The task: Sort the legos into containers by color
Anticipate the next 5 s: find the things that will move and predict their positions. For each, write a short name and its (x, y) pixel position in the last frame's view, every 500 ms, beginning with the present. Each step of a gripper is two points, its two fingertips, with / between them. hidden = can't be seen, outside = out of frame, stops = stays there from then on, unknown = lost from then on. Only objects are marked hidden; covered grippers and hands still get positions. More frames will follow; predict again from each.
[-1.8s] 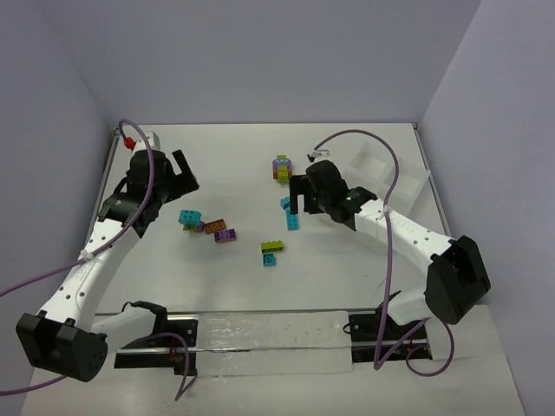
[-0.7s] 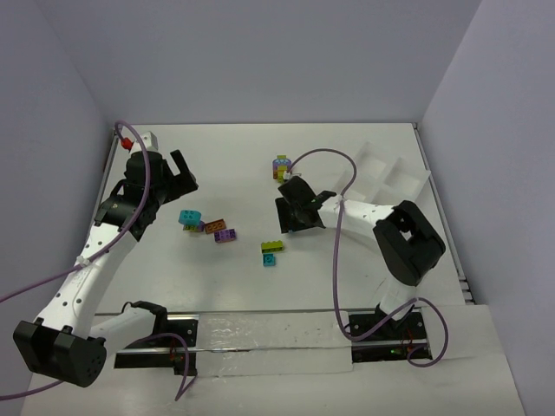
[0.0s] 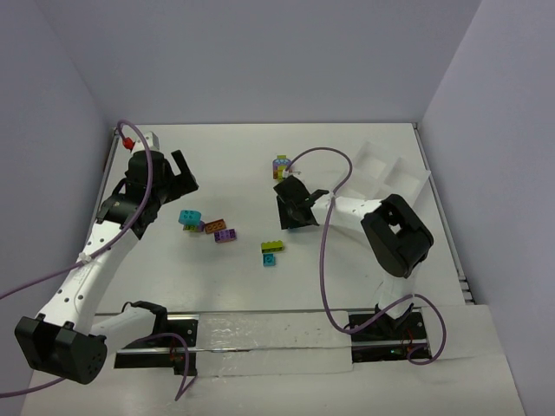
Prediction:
long teal brick: hidden hidden hidden (314, 185) hidden hidden hidden hidden hidden hidden (345, 202)
robot's right gripper: (286, 224)/(298, 222) (287, 213)/(297, 212) (293, 203)/(304, 202) (299, 196)/(309, 196) (335, 186)/(345, 189) (341, 190)/(351, 193) (321, 184)/(346, 187) (278, 210)/(300, 200) (278, 207)/(294, 200) (283, 203)/(291, 200) (318, 178)/(328, 178)

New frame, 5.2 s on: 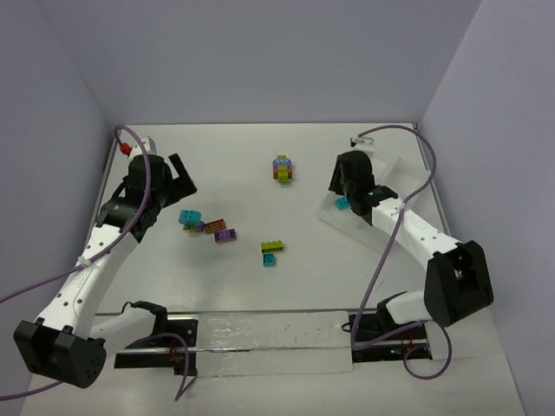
square teal brick: (269, 259) (269, 259) (269, 259) (269, 259) hidden hidden hidden hidden (346, 211) hidden (346, 211)
robot's left gripper: (162, 193)/(191, 181) (162, 193)/(190, 181) (159, 188)/(188, 174) (159, 188)/(188, 175) (161, 188)/(191, 177) (167, 188)/(196, 178) (168, 186)/(197, 176) (171, 188)/(200, 178) (172, 186)/(201, 176) (167, 185)/(197, 176) (153, 183)/(183, 170)
robot's right gripper: (334, 179)/(344, 181) (337, 181)/(363, 189) (266, 220)/(292, 215) (261, 252)/(283, 248) (252, 261)/(271, 259) (259, 260)/(269, 258) (308, 204)/(319, 206) (350, 185)/(360, 189) (341, 186)/(363, 195) (289, 201)/(312, 197) (268, 254)/(279, 235)

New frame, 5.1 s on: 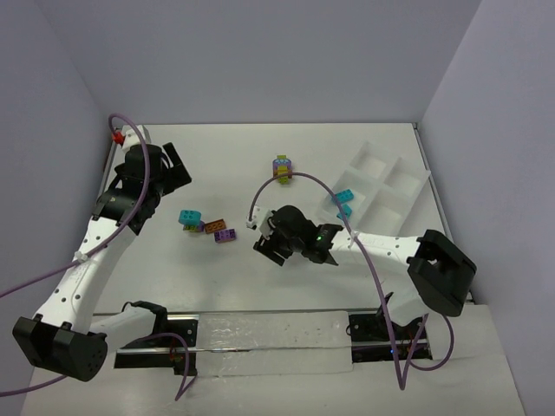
long lime green brick: hidden hidden hidden hidden (274, 222) (302, 211) (362, 189) (375, 196) (380, 206) (384, 215) (384, 215)
robot's left gripper: (153, 183)/(183, 170) (151, 185)/(181, 171) (150, 185)/(180, 171) (151, 185)/(181, 171) (151, 185)/(181, 171) (156, 182)/(186, 169) (164, 186)/(194, 177) (168, 192)/(198, 182) (170, 194)/(199, 184) (170, 197)/(199, 186) (172, 220)/(195, 200)
robot's right gripper: (267, 253)/(277, 234) (262, 257)/(269, 237) (264, 254)/(271, 237) (269, 252)/(274, 241) (269, 244)/(272, 239) (301, 196)/(307, 193) (364, 184)/(371, 186) (385, 206)/(391, 211) (388, 213)/(394, 218) stops

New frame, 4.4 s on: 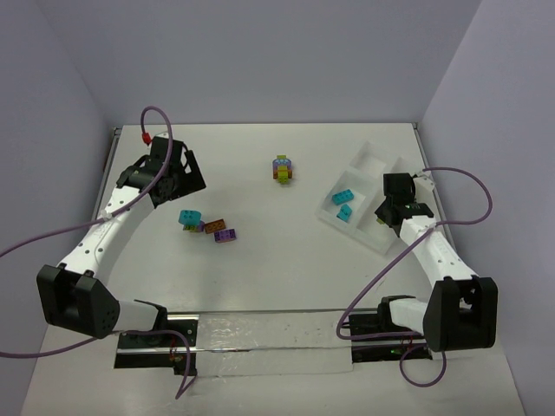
long lime green brick: (384, 215) (384, 215) (384, 215) (385, 221) (386, 228) stops
rounded teal printed brick: (190, 218) (190, 218) (190, 218) (190, 218) (190, 218) (190, 218) (190, 218) (190, 218) (189, 217) (197, 187) (218, 162)
lime and purple brick stack: (193, 226) (193, 226) (193, 226) (193, 226) (193, 226) (193, 226) (193, 226) (193, 226) (192, 225) (204, 191) (230, 165)
robot's left gripper: (170, 196)/(199, 185) (170, 215)/(195, 197) (176, 229)/(195, 207) (176, 229)/(195, 207) (175, 228)/(195, 206) (184, 226)/(199, 204) (184, 226)/(195, 206) (181, 227)/(191, 208) (183, 221)/(187, 213) (189, 186)/(196, 180) (217, 159)/(223, 155)
robot's right gripper: (386, 213)/(391, 218) (386, 213)/(391, 218) (386, 213)/(392, 217) (386, 214)/(392, 219) (378, 203)/(397, 215) (347, 161)/(371, 169) (341, 163)/(364, 170) (338, 158)/(361, 165) (337, 158)/(360, 165) (298, 160)/(321, 161) (278, 174)/(297, 170)

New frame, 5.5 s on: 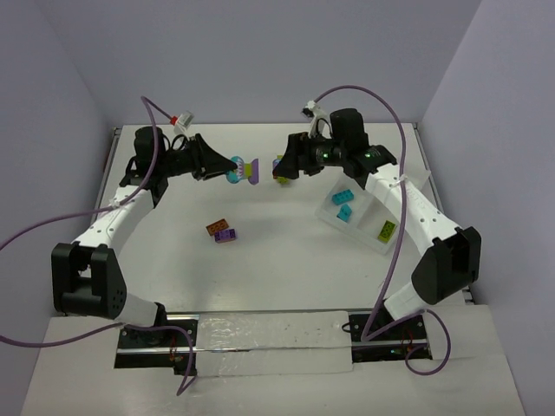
rounded teal printed brick: (235, 170) (232, 175) (231, 180) (226, 182) (219, 180) (211, 178) (229, 170) (245, 164) (240, 167) (245, 159) (248, 156)
lime and purple brick stack: (251, 172) (248, 179) (246, 183) (247, 191) (251, 201) (255, 212) (270, 225) (284, 235) (288, 239) stops
robot's left gripper: (233, 167)/(236, 164) (230, 173)/(234, 170) (229, 180)/(233, 177) (228, 182)/(233, 179) (228, 183)/(232, 180) (216, 181)/(220, 177) (232, 167)/(236, 164) (236, 162)/(242, 158) (237, 166)/(243, 161) (244, 157)/(247, 154) (247, 153)/(248, 150)
robot's right gripper: (273, 172)/(290, 167) (262, 205)/(272, 180) (246, 199)/(252, 173) (239, 203)/(243, 179) (237, 194)/(239, 183) (242, 202)/(245, 191) (275, 229)/(280, 220) (279, 233)/(286, 227) (266, 217)/(280, 205) (259, 173)/(272, 167) (250, 171)/(258, 170)

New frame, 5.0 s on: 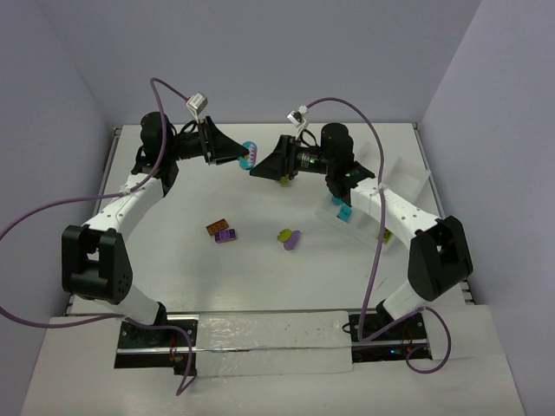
rounded teal printed brick: (248, 156) (248, 155) (247, 155) (246, 157) (250, 162) (293, 164) (345, 178) (353, 196) (351, 201) stops
robot's left gripper: (247, 153)/(248, 150) (247, 153)/(248, 150) (247, 152)/(247, 150) (246, 154)/(246, 152) (244, 158)/(247, 150) (220, 152)/(228, 142) (207, 163)/(222, 152) (205, 167)/(221, 156) stops
robot's right gripper: (250, 171)/(258, 170) (248, 164)/(251, 164) (248, 165)/(250, 165) (246, 163)/(247, 163) (246, 163)/(247, 163) (284, 164)/(290, 166) (351, 187)/(360, 192) (350, 183)/(367, 190) (295, 194)/(315, 191) (279, 237)/(295, 226) (281, 239)/(291, 228)

